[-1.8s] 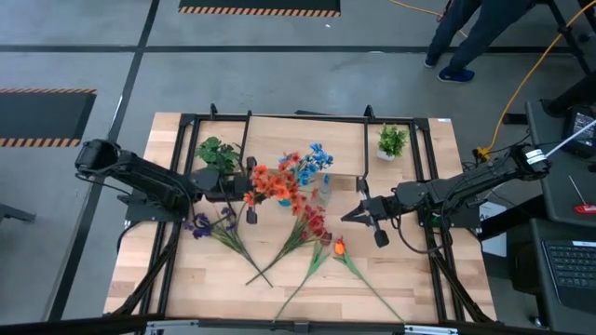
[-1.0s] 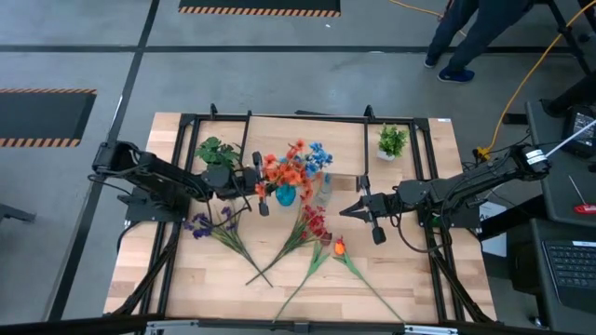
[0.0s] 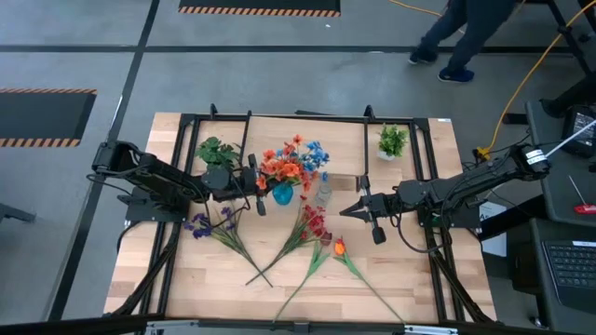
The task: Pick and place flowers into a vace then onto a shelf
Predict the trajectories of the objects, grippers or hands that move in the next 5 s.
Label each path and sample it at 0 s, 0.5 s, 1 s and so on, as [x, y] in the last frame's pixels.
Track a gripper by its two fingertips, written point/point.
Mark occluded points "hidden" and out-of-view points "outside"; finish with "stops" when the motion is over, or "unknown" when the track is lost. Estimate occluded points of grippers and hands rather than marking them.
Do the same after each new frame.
orange flower bunch: [284, 168] [286, 171] [289, 174] [292, 175] stops
blue flower bunch: [308, 161] [305, 159] [301, 157] [291, 152] [283, 149] stops
robot's left gripper: [286, 179]/[286, 179] [286, 181]/[286, 182] [286, 183]/[286, 185] [285, 183]/[286, 188] [284, 182]/[286, 191] [284, 185]/[285, 194] [276, 198]/[276, 206] [272, 220]/[272, 220] [281, 235]/[281, 235] stops
robot's right gripper: [340, 214]/[340, 214] [340, 214]/[340, 214] [340, 214]/[340, 214] [340, 214]/[340, 214] [340, 215]/[340, 214] [340, 215]/[340, 214] [340, 215]/[340, 214] [343, 225]/[343, 225] [353, 238]/[353, 238] [362, 264]/[362, 264] [372, 279]/[373, 279]

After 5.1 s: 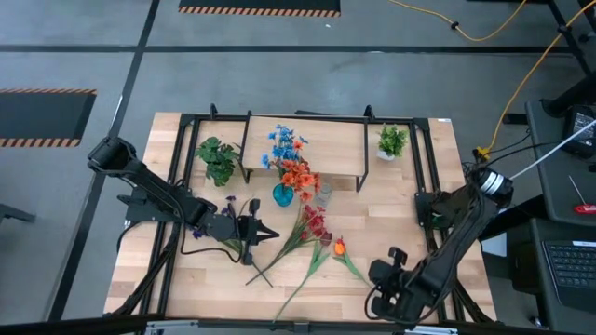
orange tulip: [356, 271] [356, 271] [356, 271] [356, 271] [356, 271] [356, 271] [355, 272] [354, 273] [351, 268] [346, 260] [340, 252]
robot's right gripper: [372, 280]/[372, 279] [368, 288]/[371, 278] [365, 287]/[371, 275] [362, 284]/[369, 273] [361, 280]/[367, 271] [360, 280]/[366, 272] [360, 279]/[362, 276] [361, 279]/[362, 278] [364, 280]/[364, 280] [364, 274]/[364, 274] [349, 255]/[349, 255]

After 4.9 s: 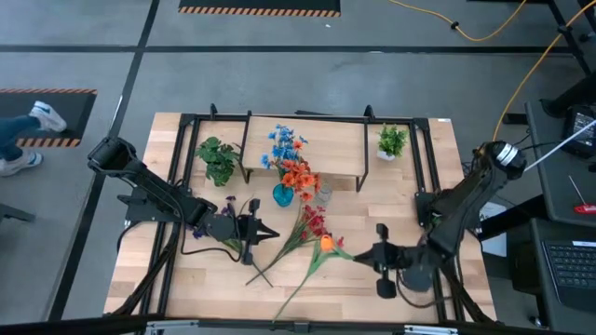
orange tulip: [342, 254] [332, 243] [325, 232] [323, 226] [304, 224] [299, 222] [302, 218] [300, 216] [298, 214] [296, 213] [288, 205]
robot's left gripper: [280, 235]/[280, 235] [281, 227]/[281, 227] [283, 224]/[282, 237] [288, 209]/[289, 226] [301, 210]/[300, 227] [308, 214]/[306, 231] [308, 218]/[306, 232] [308, 217]/[307, 229] [308, 221]/[307, 223] [307, 220]/[307, 220] [293, 214]/[293, 214]
robot's right gripper: [353, 259]/[353, 259] [339, 245]/[339, 245] [335, 239]/[335, 238] [330, 228]/[330, 228] [310, 225]/[310, 225] [304, 223]/[304, 223] [304, 219]/[304, 218] [302, 217]/[302, 217] [302, 218]/[302, 218] stops

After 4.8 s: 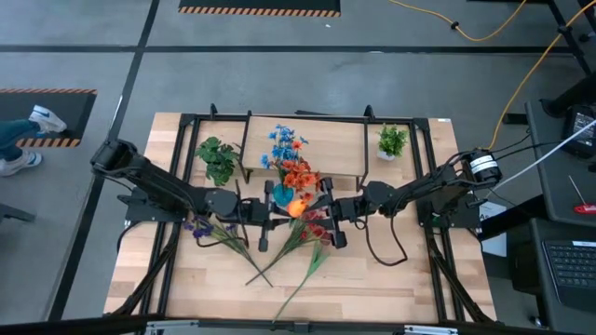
orange tulip: [294, 212] [280, 195] [265, 179] [262, 168] [269, 165] [276, 168] [274, 176] [268, 184] [262, 185] stops
robot's left gripper: [300, 218]/[300, 218] [280, 205]/[280, 205] [272, 188]/[272, 188] [275, 179]/[275, 179] [279, 178]/[279, 178] [282, 180]/[283, 181] [281, 181]/[284, 189] [281, 179]/[283, 188] [276, 175]/[279, 184] [268, 181]/[270, 190] [262, 192]/[263, 202]
robot's right gripper: [303, 221]/[301, 213] [310, 229]/[310, 228] [315, 231]/[314, 231] stops

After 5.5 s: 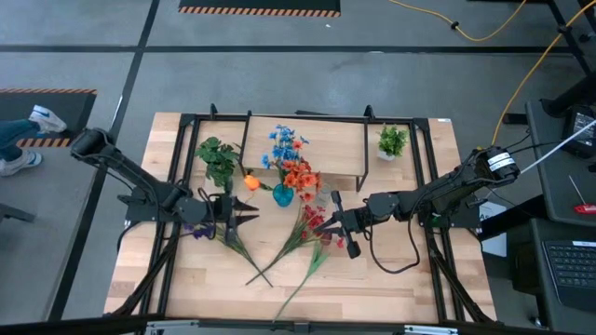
purple flower bunch: [223, 234] [223, 234] [223, 234] [223, 234] [223, 234] [223, 234] [221, 236] [219, 237] [217, 238] [229, 229] [246, 221]
red flower bunch: [302, 234] [302, 234] [302, 234] [302, 234] [302, 234] [302, 234] [302, 234] [302, 234] [302, 234] [290, 241] [287, 242]
robot's left gripper: [259, 211]/[259, 216] [264, 231]/[264, 231] [254, 249]/[254, 249] [242, 255]/[242, 255] [242, 247]/[242, 247] [242, 245]/[248, 247] [240, 257]/[250, 257] [243, 251]/[253, 250] [237, 258]/[246, 257] [242, 255]/[244, 255] [247, 252]/[247, 252]
robot's right gripper: [315, 232]/[315, 231] [315, 234]/[315, 233] [324, 244]/[324, 243] [327, 244]/[327, 244] [328, 244]/[327, 244] [329, 244]/[329, 244] [329, 244]/[329, 244] [331, 250]/[331, 249] stops

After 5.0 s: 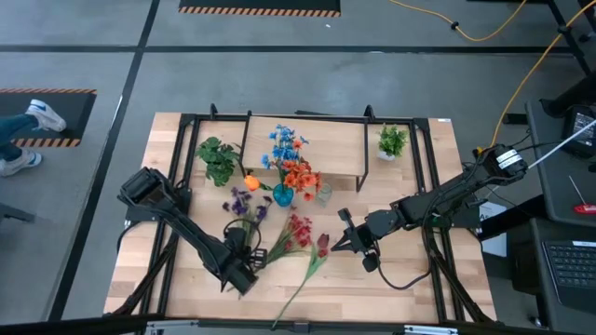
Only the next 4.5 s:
purple flower bunch: [246, 221] [248, 222] [249, 234] [267, 246] [282, 261] [308, 266] [330, 274] [333, 277] [330, 268] [332, 257]
robot's left gripper: [247, 252]/[247, 252] [245, 250]/[245, 250] [234, 265]/[234, 266] [238, 278]/[238, 278] [251, 283]/[251, 283] [277, 277]/[277, 277] [299, 281]/[299, 281] [305, 278]/[305, 278] [309, 268]/[309, 268] [314, 256]/[314, 257]
robot's right gripper: [332, 251]/[332, 250] [332, 251]/[332, 250] [332, 251]/[332, 250] [333, 256]/[333, 255] [338, 265]/[338, 264] [338, 277]/[338, 277] [343, 282]/[342, 281] [347, 284]/[347, 284] [338, 270]/[338, 270] [333, 267]/[332, 262]

